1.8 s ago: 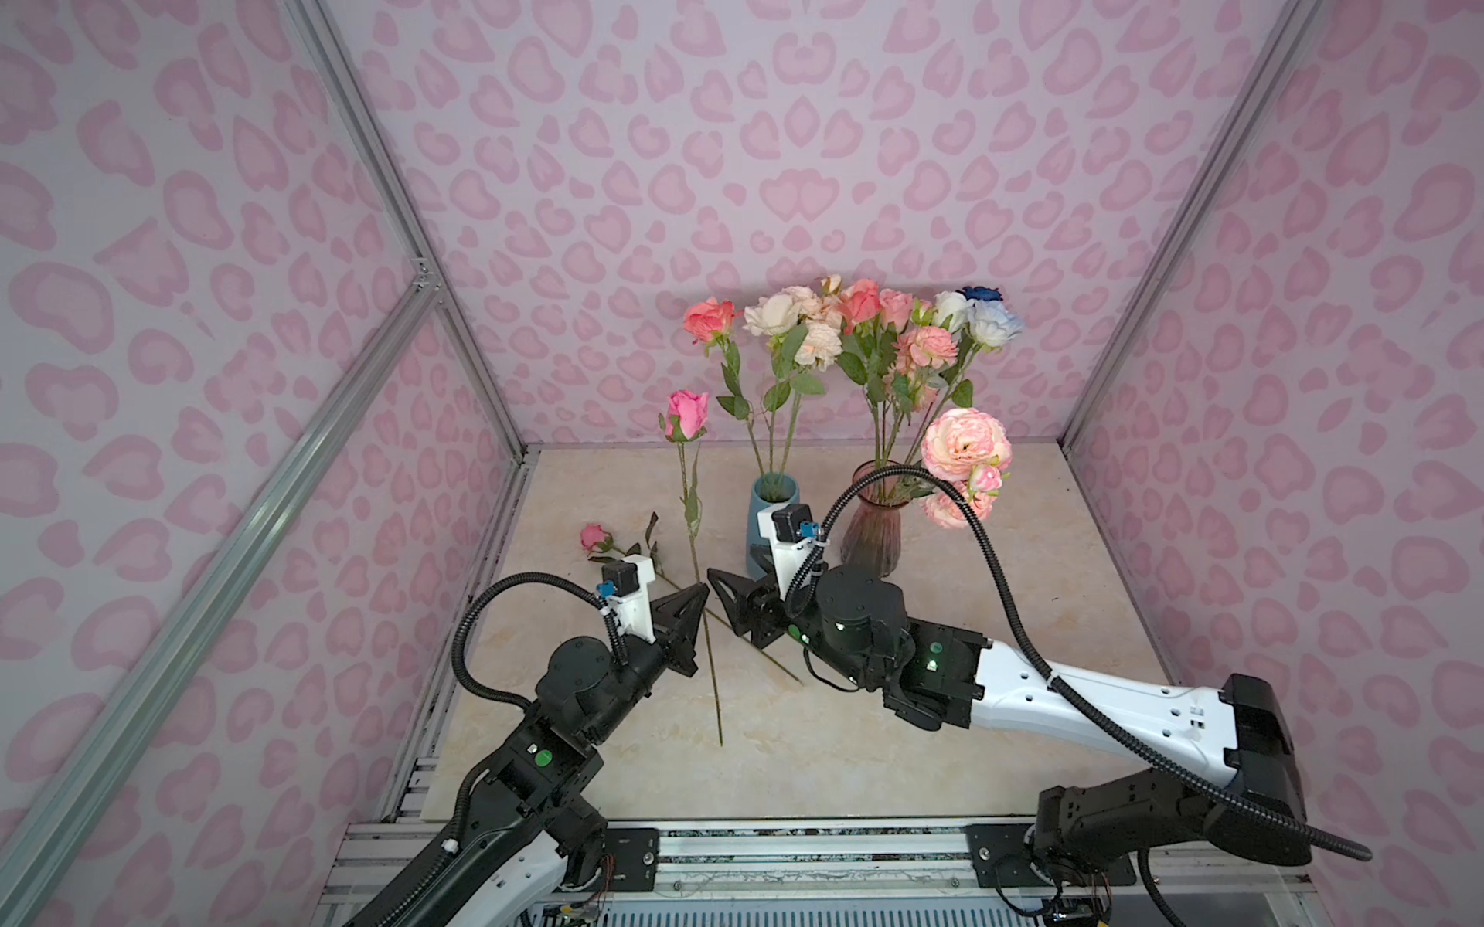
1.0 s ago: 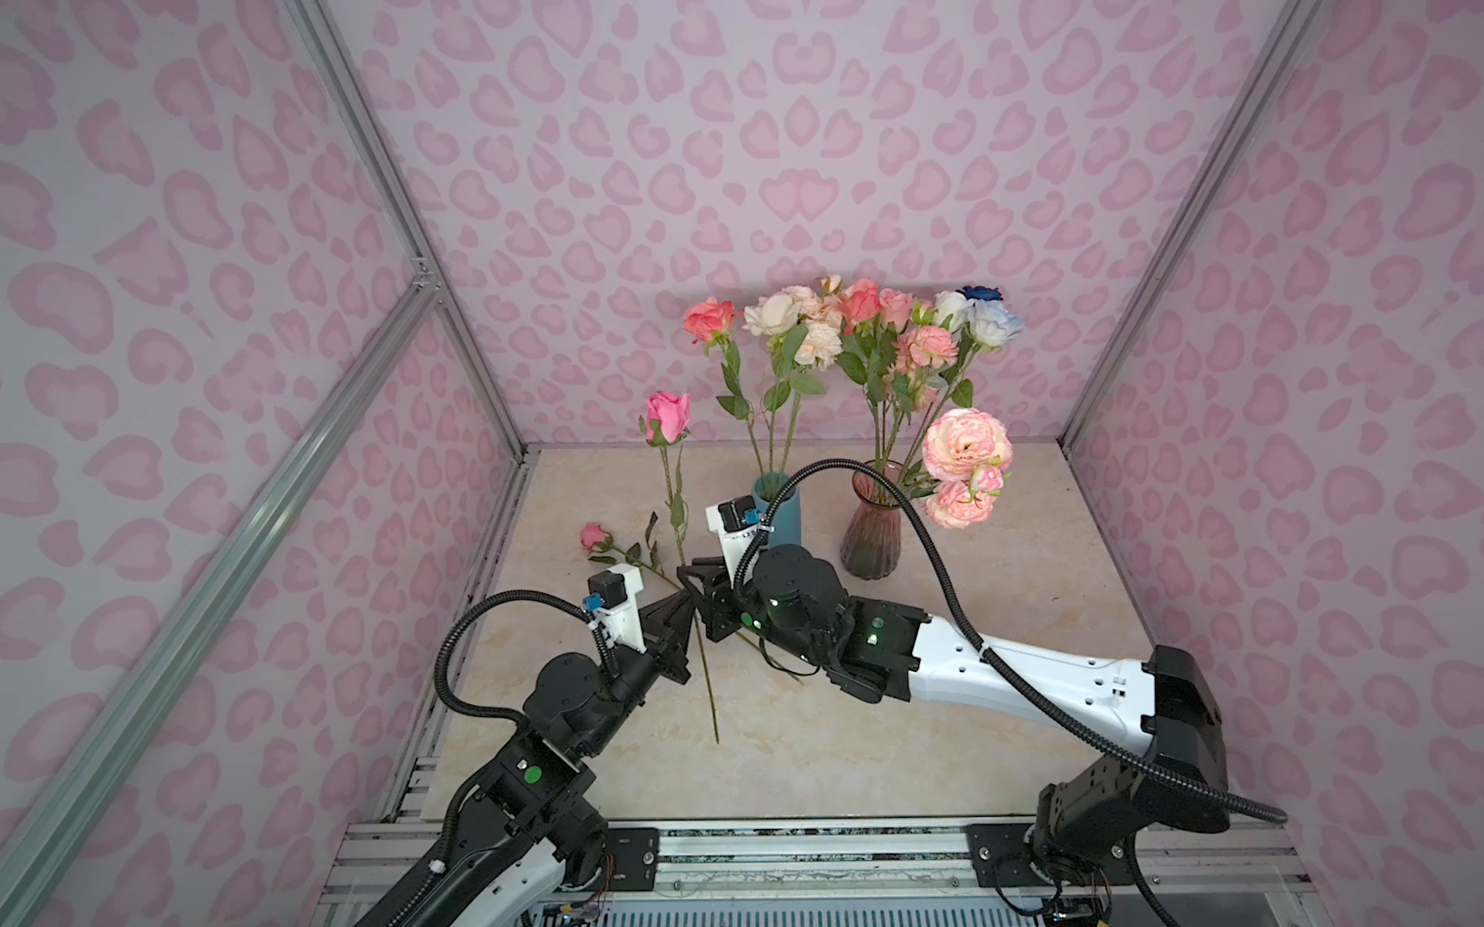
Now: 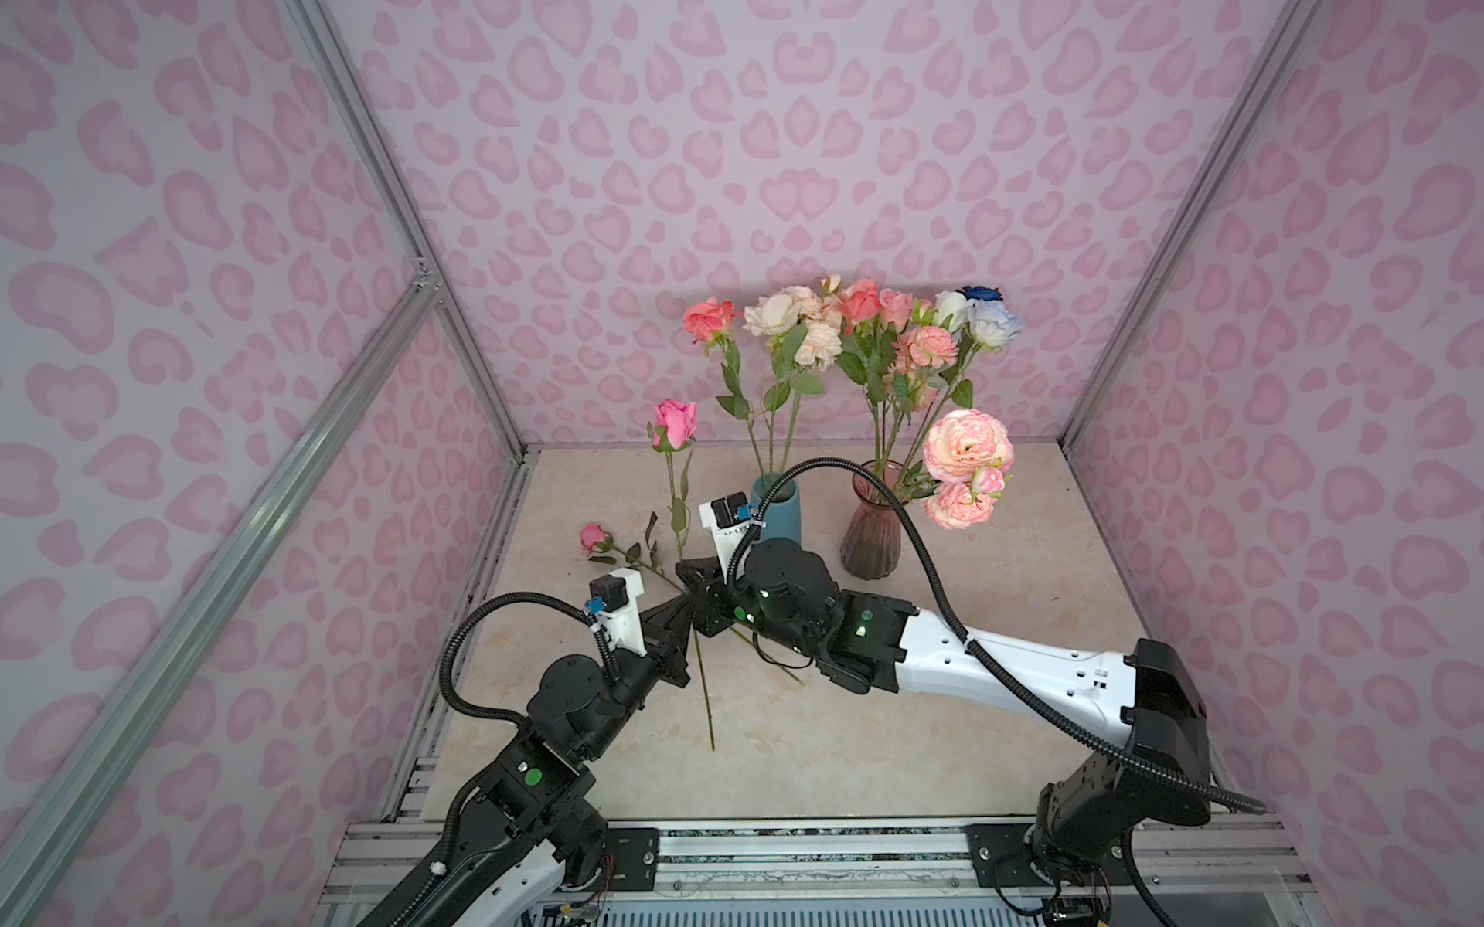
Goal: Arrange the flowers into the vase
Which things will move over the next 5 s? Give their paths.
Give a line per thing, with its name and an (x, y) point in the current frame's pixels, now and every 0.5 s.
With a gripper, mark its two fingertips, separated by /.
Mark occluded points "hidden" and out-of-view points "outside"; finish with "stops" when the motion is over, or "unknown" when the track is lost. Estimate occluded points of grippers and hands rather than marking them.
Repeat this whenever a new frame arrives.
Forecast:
bright pink rose with long leaves: (682, 559) (680, 537) (695, 457) (721, 357) (724, 301) (741, 301) (758, 301) (749, 322) (739, 343) (745, 405) (731, 437)
robot's left gripper: (692, 595)/(695, 596) (677, 593)/(699, 597) (638, 607)/(668, 609) (633, 615)/(663, 616) (633, 616)/(665, 616) stops
robot's right gripper: (678, 567)/(679, 566) (674, 559)/(676, 558) (677, 476)/(678, 475) (724, 357)/(725, 357) (738, 334)/(740, 333) (757, 350)/(759, 349) (760, 336)/(762, 336) (750, 343)/(752, 342) (742, 360)/(744, 359) (744, 410)/(748, 409) (735, 410)/(759, 401)

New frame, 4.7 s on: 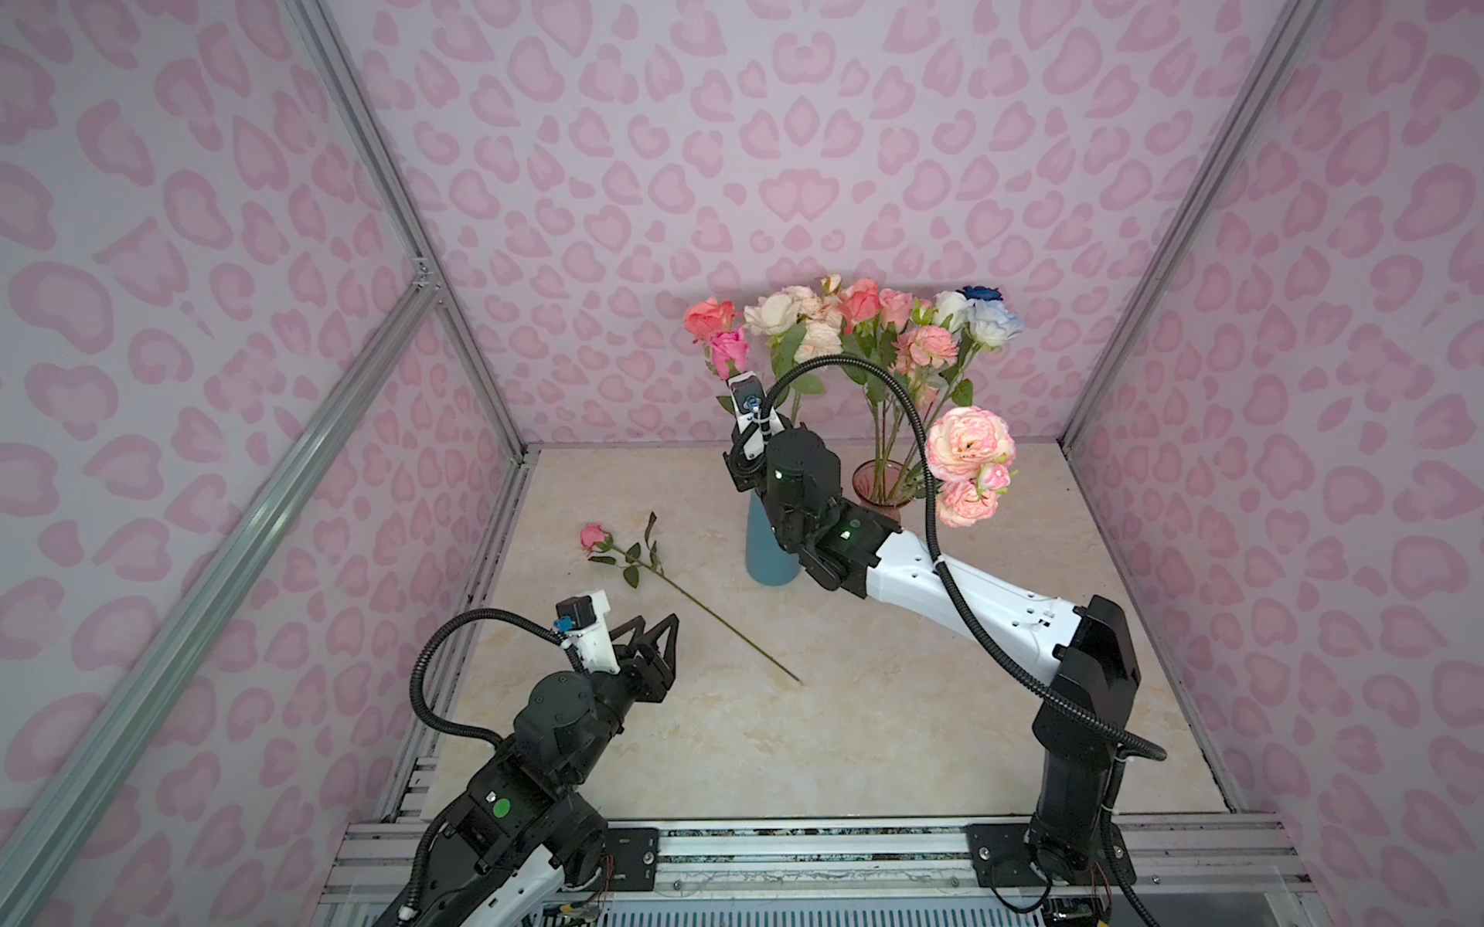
bright pink rose with long leaves: (749, 433) (718, 439) stops
pale pink peony spray: (953, 475) (955, 475) (953, 475) (953, 475) (953, 475) (953, 475) (953, 475) (953, 475) (953, 475) (965, 473) (996, 469)
robot's left gripper: (644, 619)/(676, 617) (646, 618)/(677, 617) (648, 610)/(679, 608) (624, 630)/(667, 611) (633, 599)/(675, 572) (627, 611)/(668, 583) (617, 614)/(658, 587) (615, 618)/(657, 591) (616, 620)/(657, 594) (603, 612)/(645, 585) (624, 585)/(656, 567)
robot's right gripper: (739, 412)/(756, 406) (731, 413)/(757, 402) (698, 444)/(734, 425) (697, 576)/(729, 550) (801, 592)/(838, 575) (758, 635)/(792, 616) (735, 684)/(761, 669) (738, 660)/(769, 643) (727, 701)/(753, 682) (724, 652)/(751, 635) (779, 608)/(810, 592)

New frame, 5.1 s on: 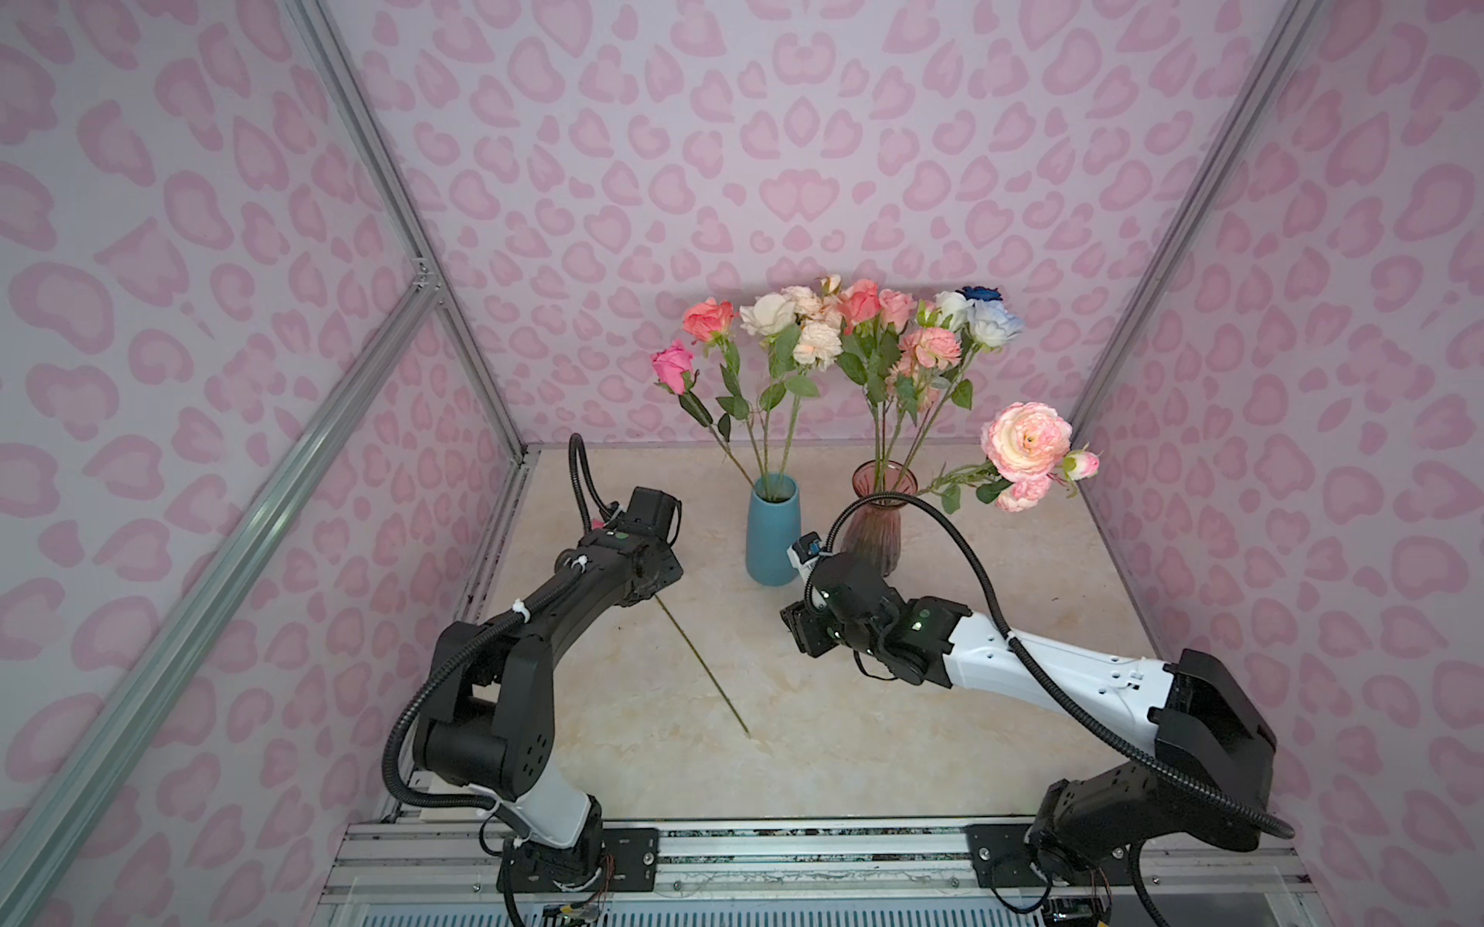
pink rose with rounded leaves: (661, 610) (661, 610) (659, 613) (652, 596) (624, 540) (611, 438) (719, 343) (786, 278) (812, 280) (815, 304) (792, 347)
pale pink peony spray: (1004, 468) (982, 468) (968, 471) stops
robot's left gripper: (638, 584)/(663, 571) (656, 608)/(668, 601) (660, 600)/(662, 599) (652, 585)/(654, 584) (632, 536)/(634, 535) (632, 466)/(634, 466) (760, 387)/(762, 388) (803, 324)/(805, 326) (822, 315)/(824, 316) (822, 330)/(825, 331) (800, 367)/(802, 368)

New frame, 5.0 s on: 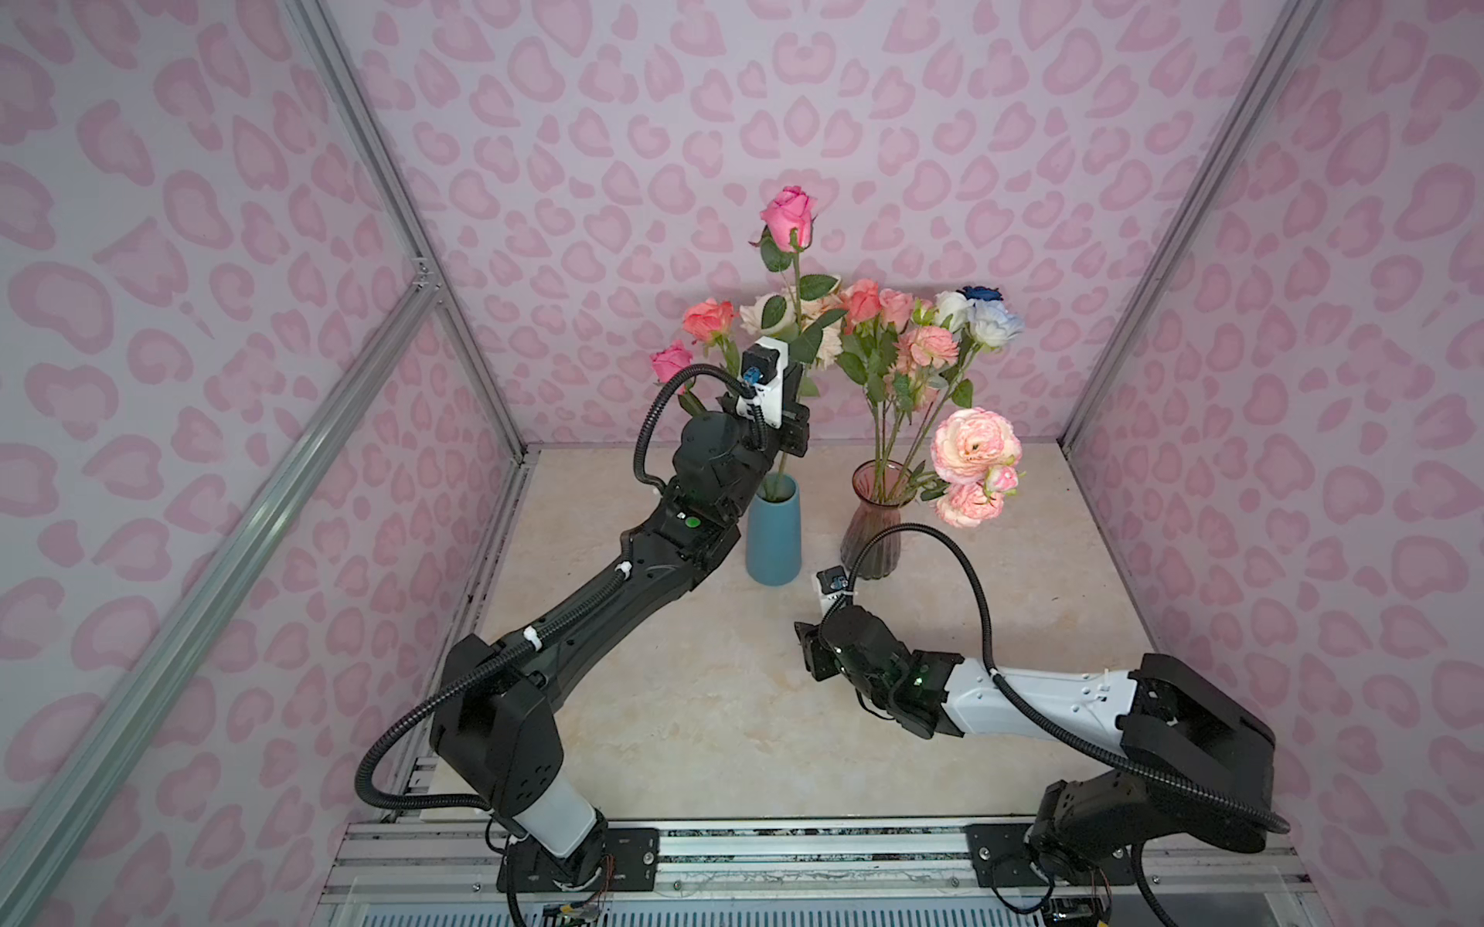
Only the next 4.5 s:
pink rose with rounded leaves: (793, 345) (781, 366) (771, 425) stops
robot's left gripper: (800, 366)/(802, 367) (784, 365)/(802, 370) (739, 376)/(809, 398) (653, 484)/(724, 505) (623, 601)/(688, 604) (545, 604)/(611, 590) (558, 576)/(617, 567) (573, 571)/(630, 567) stops
robot's right gripper: (796, 626)/(827, 615) (796, 625)/(827, 614) (794, 626)/(826, 614) (796, 611)/(836, 596) (906, 613)/(973, 610) (962, 578)/(1031, 578) (967, 587)/(1030, 585) (985, 556)/(1045, 563) stops

